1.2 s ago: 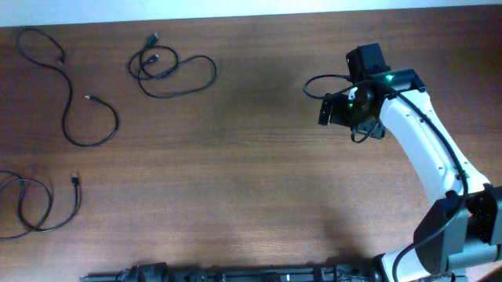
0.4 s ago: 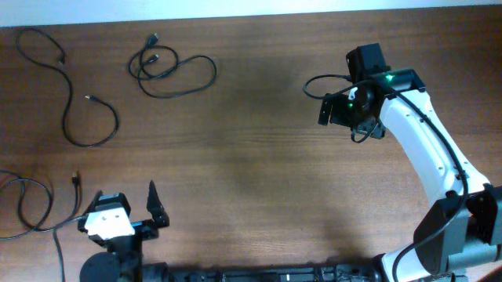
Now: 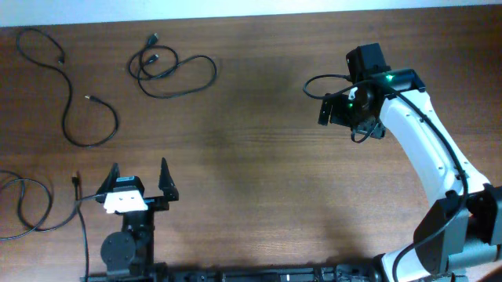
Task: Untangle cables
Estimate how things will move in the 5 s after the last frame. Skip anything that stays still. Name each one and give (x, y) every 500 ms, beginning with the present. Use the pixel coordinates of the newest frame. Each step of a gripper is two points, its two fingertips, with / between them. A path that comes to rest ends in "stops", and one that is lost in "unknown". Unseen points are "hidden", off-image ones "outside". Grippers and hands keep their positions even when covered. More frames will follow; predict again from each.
robot's left gripper: (120, 164)/(164, 160) (130, 165)/(172, 163) stops
robot's right gripper: (324, 119)/(361, 129) (324, 119)/(361, 129) (323, 119)/(361, 128) (329, 110)/(368, 105) (372, 145)/(418, 143) (363, 156)/(405, 153) stops

